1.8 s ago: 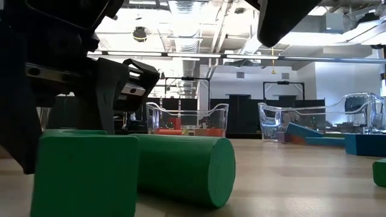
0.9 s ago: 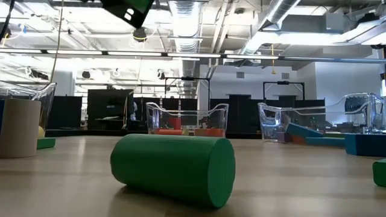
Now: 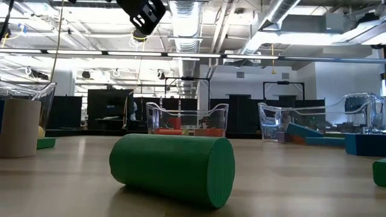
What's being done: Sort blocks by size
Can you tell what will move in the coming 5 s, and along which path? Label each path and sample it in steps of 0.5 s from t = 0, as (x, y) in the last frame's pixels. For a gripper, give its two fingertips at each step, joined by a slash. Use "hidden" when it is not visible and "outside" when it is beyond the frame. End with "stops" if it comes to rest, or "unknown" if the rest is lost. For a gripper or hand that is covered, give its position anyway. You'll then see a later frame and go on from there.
green arch block: hidden hidden hidden hidden (180, 61) (194, 74) (198, 81) (198, 86) (197, 90) (197, 104) (196, 117)
robot's left gripper: outside outside outside outside (141, 35)/(128, 25) (122, 70)/(110, 65) (125, 48)/(117, 42) (121, 46)/(114, 37) (121, 46)/(114, 37) (121, 46)/(114, 38) (120, 49)/(113, 41)
robot's right gripper: outside outside outside outside (189, 36)/(187, 28) (196, 75)/(195, 69) (200, 75)/(198, 71) (199, 82)/(198, 79) (196, 83)/(197, 81) (198, 107)/(199, 106) (195, 110)/(197, 108)

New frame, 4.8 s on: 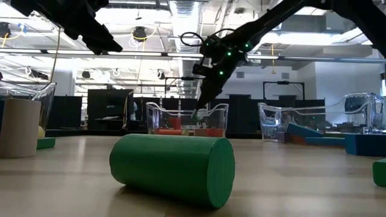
green arch block: (197, 114) (194, 121) (191, 128) (189, 133) stops
robot's left gripper: (120, 49)/(113, 40) (120, 49)/(113, 41) (120, 49)/(113, 41) (119, 51)/(111, 43) (119, 51)/(111, 43) (120, 50)/(112, 42) (122, 49)/(115, 43) (123, 50)/(116, 45) (124, 68)/(118, 64) (128, 93)/(123, 92) (129, 93)/(122, 91)
robot's right gripper: (195, 110)/(197, 108) (196, 111)/(198, 109) (196, 109)/(197, 107) (213, 84)/(212, 84) (225, 33)/(222, 37) (240, 31)/(234, 38) (253, 40)/(244, 47) (243, 54)/(233, 59) (205, 99)/(202, 99) (178, 128)/(178, 125) (174, 132)/(176, 128)

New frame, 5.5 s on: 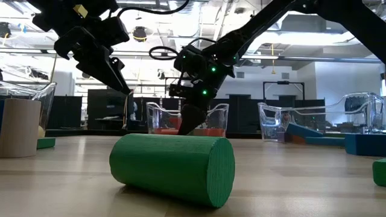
red cylinder block: (172, 132) (171, 120) (171, 98) (173, 70) (174, 53) (174, 52) (172, 52) (158, 48) (107, 36) (42, 35) (1, 27)
robot's left gripper: (128, 92)/(122, 90) (130, 91)/(123, 89) (149, 67)/(143, 67) (159, 40)/(155, 47) (170, 41)/(167, 52) (171, 47)/(169, 56) (170, 46)/(168, 53) (160, 43)/(158, 51) (107, 33)/(100, 34) (47, 32)/(31, 25) outside
robot's right gripper: (177, 140)/(179, 136) (181, 137)/(181, 134) (178, 71)/(177, 75) (182, 54)/(181, 60) (180, 51)/(180, 58) (181, 51)/(180, 58) (181, 50)/(180, 58) (192, 59)/(190, 69) (213, 70)/(209, 80) (216, 69)/(211, 80) (233, 80)/(226, 92)

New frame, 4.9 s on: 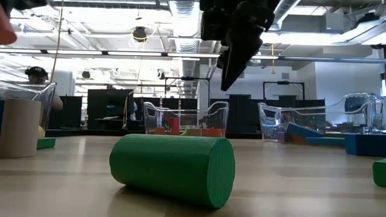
robot's left gripper: outside outside outside outside (22, 32)/outside outside outside (127, 34)/(76, 6) (146, 40)/(95, 10) (149, 35)/(98, 6) (159, 40)/(117, 20)
robot's right gripper: (229, 79)/(223, 90) (244, 70)/(230, 85) (250, 59)/(233, 76) (257, 54)/(236, 73) (297, 42)/(262, 66) (344, 28)/(294, 61) outside/(331, 53) outside outside outside (378, 118)/(366, 116)

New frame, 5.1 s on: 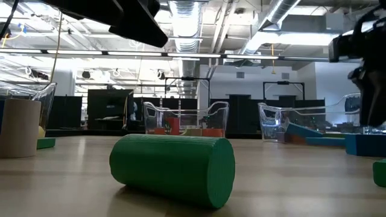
blue arch block: (371, 145) (370, 146) (347, 145) (330, 145) (330, 145) (330, 145) (330, 145) (327, 141) (320, 134) (287, 85) (252, 32)
robot's left gripper: (161, 41)/(121, 22) (167, 45)/(133, 29) (170, 46)/(138, 31) (174, 45)/(144, 29) (175, 45)/(145, 29) (173, 52)/(145, 37) (173, 53)/(144, 39) (173, 52)/(145, 38) (176, 51)/(148, 37) (198, 31)/(187, 37) outside/(200, 13)
robot's right gripper: (376, 126)/(366, 124) (381, 147)/(366, 143) (333, 141)/(321, 142) (310, 126)/(300, 130) (331, 88)/(311, 98) (380, 94)/(347, 100) (356, 128)/(333, 123) (351, 148)/(329, 142) (350, 145)/(336, 143) (305, 80)/(293, 91) (267, 24)/(259, 44)

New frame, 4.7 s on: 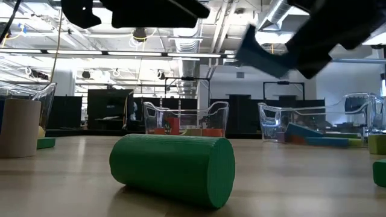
blue arch block: (267, 54) (242, 17) (231, 8) (224, 3) (224, 5) (221, 14) (216, 40) (208, 60) (191, 84) (184, 114) (184, 128)
robot's left gripper: (206, 13)/(196, 23) outside outside outside outside outside/(214, 8) (218, 30)/(215, 39) (211, 48)/(212, 52) (189, 79)/(192, 79) (181, 104)/(184, 103) (184, 101)/(189, 99)
robot's right gripper: (287, 48)/(276, 65) (261, 11)/(252, 33) (249, 1)/(241, 24) outside/(233, 17) outside/(234, 17) outside/(234, 29) (263, 34)/(257, 53) (287, 65)/(281, 73) (288, 81)/(283, 85) (291, 91)/(286, 93) (293, 91)/(289, 94)

